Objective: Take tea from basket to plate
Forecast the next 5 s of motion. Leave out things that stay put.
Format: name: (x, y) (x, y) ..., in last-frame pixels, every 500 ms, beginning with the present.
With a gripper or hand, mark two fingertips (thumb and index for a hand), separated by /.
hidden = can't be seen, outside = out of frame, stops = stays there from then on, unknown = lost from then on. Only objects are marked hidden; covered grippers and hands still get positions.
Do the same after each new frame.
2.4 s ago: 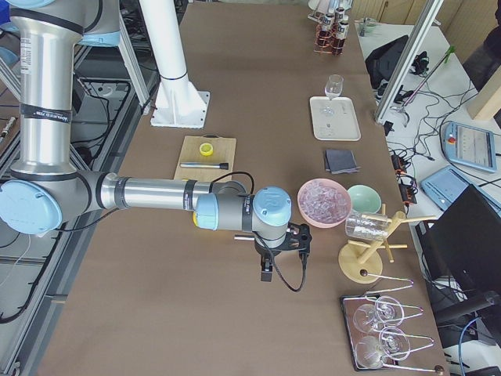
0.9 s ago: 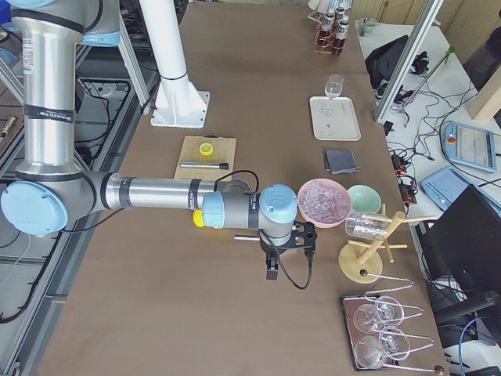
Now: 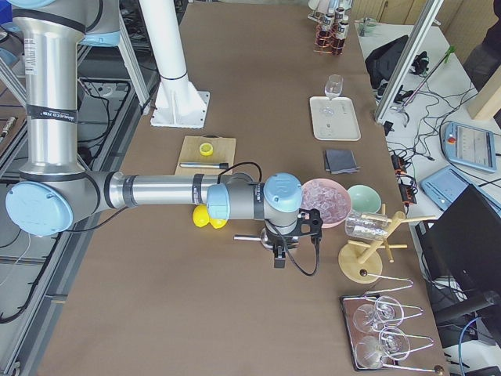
tea bottle with white cap: (340, 35) (340, 35) (340, 35) (340, 35) (340, 35) (340, 35) (340, 35) (340, 35) (331, 35) (320, 36) (310, 36)
copper wire basket: (330, 36) (330, 36) (330, 36) (330, 36) (330, 36) (330, 36) (330, 36) (330, 36) (320, 36) (309, 36) (297, 36)
tea bottle with white cap: (325, 29) (325, 29) (325, 29) (325, 29) (325, 29) (325, 29) (325, 29) (325, 29) (315, 29) (302, 28) (290, 28)
tea bottle with white cap: (337, 24) (337, 24) (337, 24) (337, 24) (337, 24) (337, 24) (337, 24) (337, 24) (327, 24) (316, 23) (305, 22)
robot's right gripper: (278, 235)/(278, 263) (281, 200)/(284, 226) (295, 144)/(300, 165) (303, 138)/(316, 156) (305, 142)/(322, 156) (305, 139)/(325, 149) (304, 140)/(327, 143) (303, 130)/(325, 132) (300, 115)/(322, 116) (291, 99)/(312, 99) (283, 89)/(304, 91)

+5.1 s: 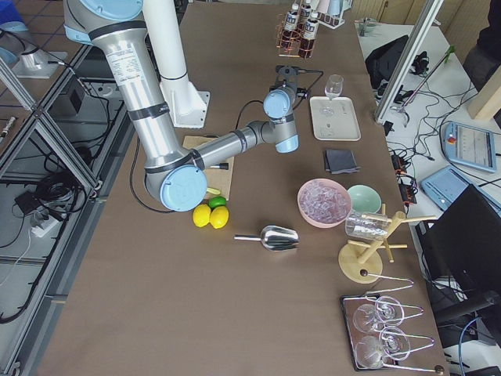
tea bottle with white cap: (308, 36) (295, 54) (281, 71) (268, 88) (270, 93) (272, 96) stops
copper wire basket: (296, 36) (284, 53) (271, 69) (260, 85) (263, 89) (264, 92) stops
tea bottle with white cap: (289, 28) (277, 46) (265, 64) (254, 81) (256, 85) (256, 88) stops
tea bottle with white cap: (304, 22) (293, 39) (283, 57) (273, 73) (275, 77) (275, 79) (273, 80) (271, 81) hidden hidden hidden
robot's left gripper: outside (290, 19)/(294, 17) (277, 41)/(282, 41) (268, 53)/(273, 52) (267, 55)/(272, 54) (266, 61)/(271, 61) stops
robot's right gripper: (283, 88)/(304, 90) (278, 86)/(299, 89) (272, 82)/(292, 85) (271, 78)/(291, 81) (272, 77)/(292, 80) (270, 81)/(290, 85) (269, 85)/(289, 89) (269, 83)/(289, 87) (267, 79)/(287, 83) (264, 74)/(283, 79) (264, 75)/(283, 80)

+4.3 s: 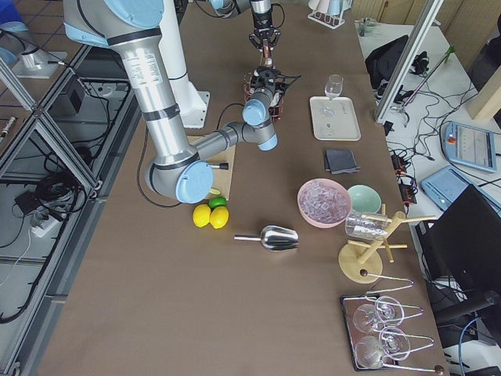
tea bottle with white cap: (272, 98) (273, 98) (273, 99) (273, 99) (273, 98) (272, 98) (276, 94) (280, 87) (292, 81) (309, 79) (331, 92)
copper wire basket: (264, 95) (264, 95) (264, 95) (264, 95) (264, 94) (264, 94) (264, 94) (264, 94) (264, 94) (267, 91) (275, 79)
tea bottle with white cap: (256, 90) (256, 90) (256, 90) (256, 90) (256, 90) (256, 89) (256, 89) (256, 89) (257, 89) (260, 85) (269, 74)
robot's left gripper: (264, 59)/(269, 59) (264, 59)/(269, 58) (264, 59)/(269, 59) (264, 59)/(269, 58) (264, 58)/(269, 57) (264, 58)/(269, 57) (265, 58)/(270, 57) (265, 57)/(270, 56) (265, 57)/(270, 56) (267, 52)/(272, 51) (276, 42)/(281, 41)
robot's right gripper: (264, 76)/(284, 81) (265, 73)/(284, 79) (264, 77)/(282, 81) (264, 79)/(281, 82) (265, 80)/(278, 82) (268, 82)/(275, 83) (272, 78)/(279, 79) (280, 65)/(288, 67) (292, 52)/(299, 55) (314, 52)/(321, 56) (351, 69)/(357, 73)

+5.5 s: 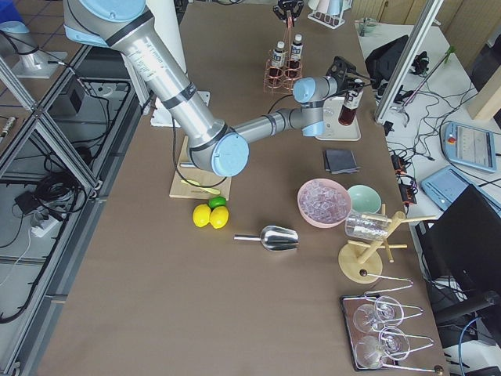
tea bottle with white cap: (351, 104) (343, 109) (336, 115) (335, 115) (336, 116) (338, 118) (338, 118) (338, 118) (338, 118) hidden hidden
copper wire basket: (283, 69) (296, 55) (310, 41) (324, 32) (327, 32) stops
tea bottle with white cap: (276, 63) (291, 49) (305, 35) (318, 27) stops
tea bottle with white cap: (294, 56) (307, 45) (320, 33) (333, 22) stops
robot's left gripper: (287, 30)/(292, 29) (301, 9)/(306, 9) (316, 1)/(320, 1) outside outside outside outside outside outside outside outside
robot's right gripper: (358, 81)/(363, 85) (345, 87)/(350, 91) (340, 94)/(345, 98) (340, 94)/(345, 98) (336, 91)/(346, 98) (333, 86)/(347, 96) (338, 80)/(354, 90) (338, 80)/(353, 94) (333, 108)/(351, 118) (331, 150)/(346, 165) (325, 177)/(341, 194)

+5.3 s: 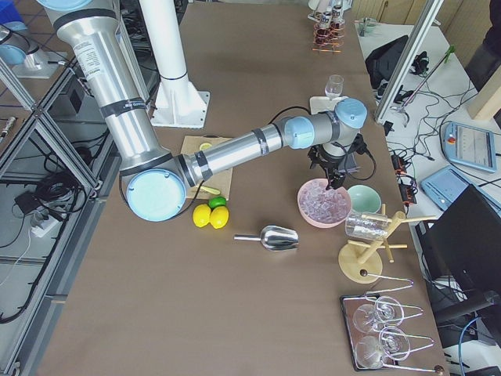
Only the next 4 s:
human hand: outside outside outside outside outside (478, 44)/(470, 43) (472, 46)/(464, 45) (463, 50)/(456, 49) (455, 54)/(449, 52)
robot's left gripper: outside outside/(274, 0) outside/(271, 4) outside/(268, 5) outside/(267, 4) stops
robot's right gripper: (312, 170)/(326, 189) (279, 181)/(288, 202) (264, 211)/(269, 236) (262, 240)/(267, 268) (262, 251)/(268, 279) (269, 250)/(273, 278) stops

